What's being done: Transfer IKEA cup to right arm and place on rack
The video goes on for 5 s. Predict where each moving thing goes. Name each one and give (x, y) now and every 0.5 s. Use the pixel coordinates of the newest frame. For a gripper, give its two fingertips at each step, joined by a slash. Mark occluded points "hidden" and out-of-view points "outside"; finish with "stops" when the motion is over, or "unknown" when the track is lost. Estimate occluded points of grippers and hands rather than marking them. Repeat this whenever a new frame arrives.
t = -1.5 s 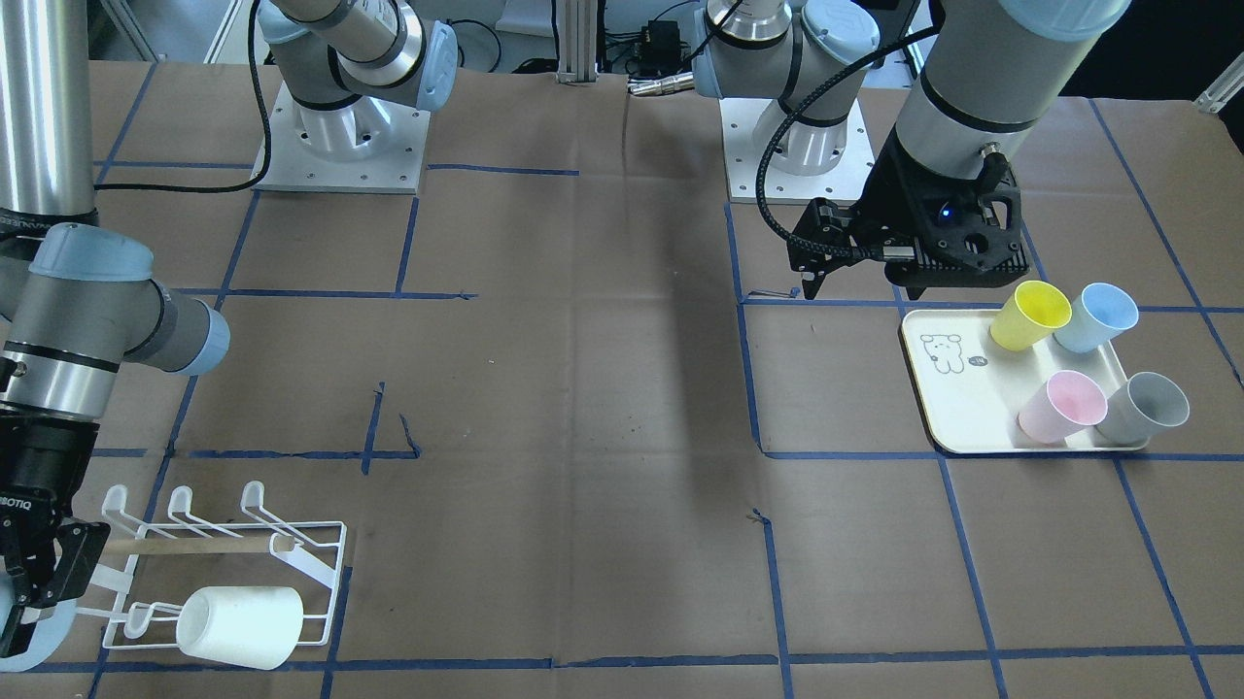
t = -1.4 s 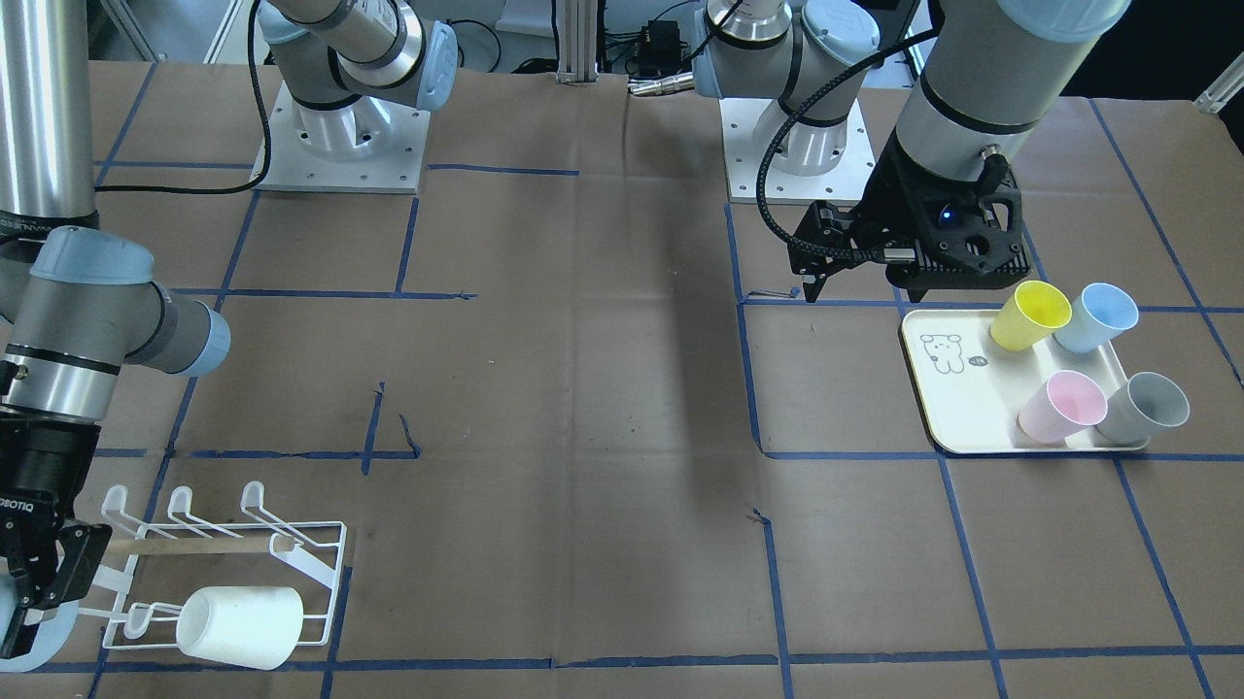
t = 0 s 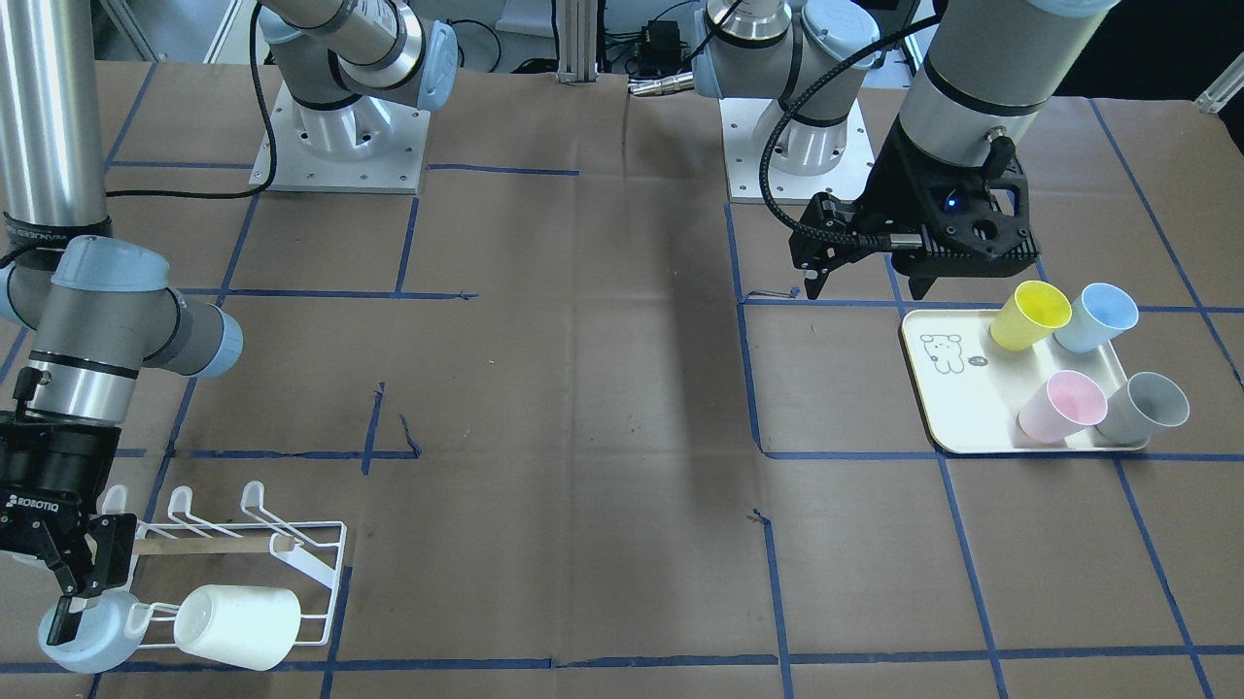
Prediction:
robot's right gripper: (53, 642)/outside outside outside (49, 483)/outside (192, 367)/(83, 358) (301, 292)/(199, 291) (340, 245)/(238, 248) (342, 229)/(239, 233) stops

